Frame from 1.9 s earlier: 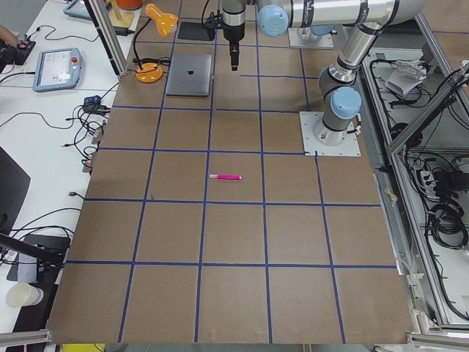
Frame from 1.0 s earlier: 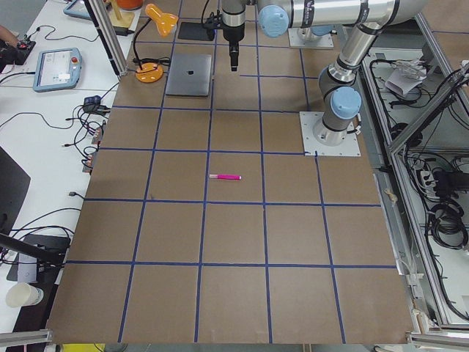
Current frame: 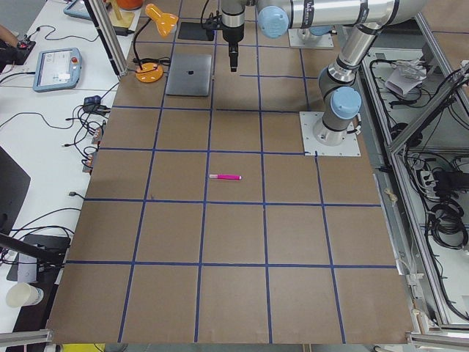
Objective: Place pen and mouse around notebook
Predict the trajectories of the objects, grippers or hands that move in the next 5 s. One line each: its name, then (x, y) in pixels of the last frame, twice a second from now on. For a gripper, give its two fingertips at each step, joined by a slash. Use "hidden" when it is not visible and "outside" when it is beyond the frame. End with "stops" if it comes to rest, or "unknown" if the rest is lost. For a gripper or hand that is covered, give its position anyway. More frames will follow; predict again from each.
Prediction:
pink pen: (225, 177) (225, 177) (225, 177) (225, 177) (225, 177) (225, 177) (225, 177) (225, 177) (222, 173) (217, 166) (210, 145)
white computer mouse: hidden hidden hidden (232, 10) (232, 10) hidden hidden hidden hidden (193, 23) (195, 26)
robot's left gripper: (234, 72)/(233, 57) (231, 91)/(229, 75) (227, 140)/(224, 122) (224, 164)/(223, 146) (222, 182)/(221, 163) (222, 184)/(222, 167) (223, 182)/(223, 171) (224, 182)/(224, 173) (225, 179)/(225, 176) (221, 174)/(220, 170) (206, 147)/(206, 144)
robot's right gripper: (215, 2)/outside outside (224, 7)/outside (227, 11)/(227, 2) (230, 15)/(229, 6) (233, 15)/(232, 6) (233, 15)/(233, 9) (227, 9)/(227, 3) (204, 10)/(204, 4) (193, 26)/(194, 21) (198, 32)/(199, 27)

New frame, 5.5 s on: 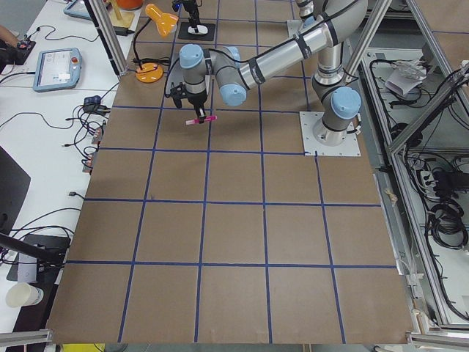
pink pen: (202, 120) (210, 93) (217, 76) (221, 75) (224, 74) stops
robot's left gripper: (203, 110)/(201, 108) (211, 87)/(209, 86) (223, 77)/(220, 76) (225, 77)/(222, 76) (227, 77)/(224, 76) (227, 76)/(224, 75) (228, 75)/(224, 75) (227, 75)/(216, 71) (218, 78)/(207, 68) (207, 76)/(203, 63) (210, 67)/(208, 53)
robot's right gripper: (197, 33)/(199, 24) (194, 18)/(196, 10) outside outside outside outside outside stops

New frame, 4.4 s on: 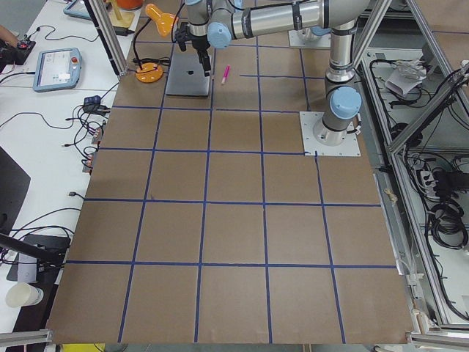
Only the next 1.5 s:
robot's left gripper: (208, 77)/(203, 65) (209, 68)/(206, 55) (211, 68)/(211, 54) (211, 74)/(213, 59)

